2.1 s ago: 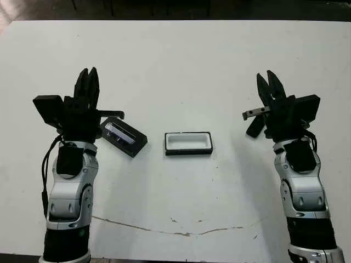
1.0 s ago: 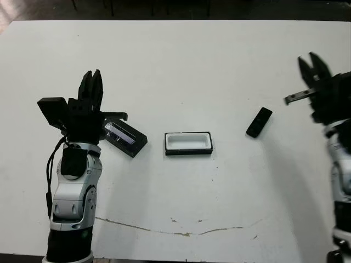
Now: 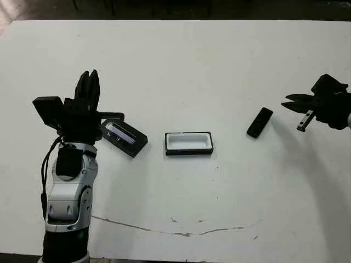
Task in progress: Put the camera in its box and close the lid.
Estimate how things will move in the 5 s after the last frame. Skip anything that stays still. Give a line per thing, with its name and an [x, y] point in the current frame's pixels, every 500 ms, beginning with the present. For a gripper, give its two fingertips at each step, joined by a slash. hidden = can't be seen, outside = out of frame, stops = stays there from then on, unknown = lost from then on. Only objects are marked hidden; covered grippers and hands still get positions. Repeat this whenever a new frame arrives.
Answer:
small black camera: [259, 123] [259, 123] [259, 123] [258, 122] [257, 122] [245, 119] [240, 119] stops
left gripper: [87, 71]/[95, 70] [88, 71]/[96, 70] [87, 72]/[95, 71] [86, 73]/[94, 72] [86, 74]/[94, 73] [88, 75]/[96, 74] [89, 77]/[97, 76] [89, 79]/[97, 78] stops
right gripper: [281, 104]/[286, 97] [281, 115]/[285, 108] [280, 126]/[282, 119] [272, 123]/[274, 117] [264, 121]/[267, 115] [249, 118]/[251, 113] [256, 103]/[259, 98] [264, 95]/[274, 89] [237, 118]/[257, 110] [223, 130]/[263, 115] [222, 130]/[263, 122]

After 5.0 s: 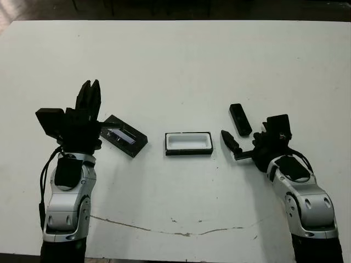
small black camera: [240, 119] [240, 119] [240, 119] [239, 118] [253, 94] [235, 71] [220, 89] [206, 107] [191, 125] [192, 131] [193, 136]
right gripper: [222, 130]/[263, 122] [219, 129]/[260, 121] [233, 126]/[253, 123] [234, 125]/[251, 122] [247, 103]/[264, 97] [234, 83]/[246, 68] [222, 100]/[231, 84] [210, 117]/[216, 100] [197, 134]/[200, 116] [199, 139]/[200, 121] [200, 144]/[200, 126]

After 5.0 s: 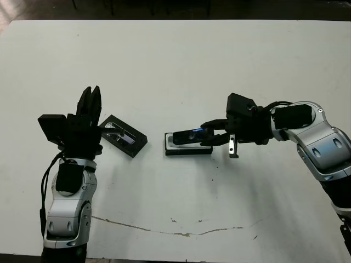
small black camera: [193, 136] [193, 138] [193, 140] [191, 141] [190, 141] stops
left gripper: [89, 87]/[98, 85] [91, 87]/[99, 86] [92, 87]/[100, 86] [92, 87]/[100, 86] [92, 88]/[100, 87] [92, 88]/[100, 88] [92, 89]/[100, 88] [98, 93]/[106, 93] [114, 104]/[121, 105] [130, 114]/[136, 117] [135, 126]/[140, 130]
right gripper: [200, 144]/[200, 126] [200, 146]/[200, 128] [200, 147]/[200, 130] [196, 144]/[198, 120] [192, 139]/[197, 107] [188, 135]/[195, 95] [193, 116]/[208, 83] [200, 102]/[220, 78] [209, 100]/[224, 82] [218, 98]/[228, 87] [223, 98]/[231, 90]

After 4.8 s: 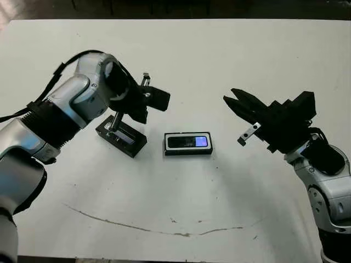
black box lid with label: [122, 136] [113, 138] [104, 139] [95, 141] [92, 140] stops
left gripper: [140, 120]/[145, 124] [127, 134]/[132, 138] [114, 148]/[119, 153] [101, 163]/[106, 167] [115, 154]/[117, 161] [112, 140]/[119, 150] [60, 118]/[94, 132] [64, 137]/[108, 157] [55, 138]/[102, 153] [58, 142]/[104, 156] [58, 143]/[103, 156]
right gripper: [223, 97]/[231, 89] [223, 98]/[230, 91] [222, 100]/[230, 92] [222, 101]/[229, 93] [223, 101]/[231, 94] [224, 102]/[232, 95] [224, 104]/[231, 97] [224, 106]/[231, 98] [224, 110]/[230, 103] [226, 112]/[233, 105] [227, 112]/[234, 105]

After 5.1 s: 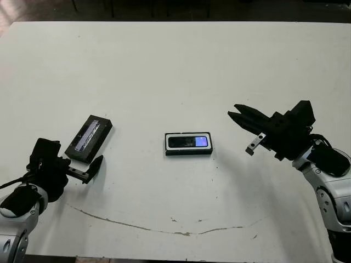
black box lid with label: [89, 139] [89, 139] [95, 139] [115, 134] [142, 126] [169, 117] [169, 128] [178, 133] [182, 136] [185, 134] [182, 122]
left gripper: [58, 143]/[103, 155] [64, 146]/[100, 154] [73, 148]/[103, 155] [93, 139]/[118, 151] [120, 124]/[138, 143] [148, 108]/[158, 135] [150, 117]/[157, 143] [158, 122]/[164, 147] [162, 125]/[168, 151] [165, 125]/[171, 150] [161, 115]/[167, 139]
right gripper: [228, 112]/[234, 105] [230, 112]/[236, 104] [231, 111]/[237, 104] [238, 105]/[244, 98] [249, 96]/[256, 90] [260, 87]/[268, 82] [258, 90]/[266, 84] [257, 90]/[264, 84] [256, 91]/[263, 85] [255, 93]/[262, 86] [254, 95]/[261, 89]

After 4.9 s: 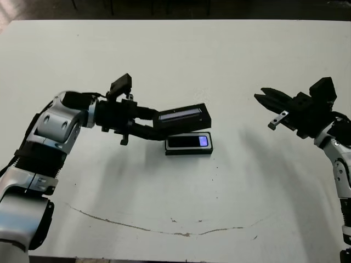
black box lid with label: [182, 119] [180, 130] [183, 132] [183, 136] [186, 137] [189, 137] [191, 139] [192, 141] [189, 142] stops
left gripper: [161, 113]/[167, 138] [161, 121]/[167, 145] [163, 123]/[169, 146] [164, 128]/[168, 152] [166, 130]/[172, 156] [169, 130]/[176, 157] [171, 130]/[175, 157] [173, 129]/[175, 157] [170, 130]/[167, 162] [145, 121]/[142, 163] [110, 85]/[128, 119]
right gripper: [254, 95]/[261, 89] [254, 94]/[261, 88] [253, 97]/[260, 91] [252, 99]/[259, 92] [251, 99]/[258, 93] [251, 100]/[258, 94] [250, 102]/[257, 96] [250, 103]/[256, 97] [249, 104]/[255, 98] [248, 103]/[254, 97] [245, 101]/[252, 95]

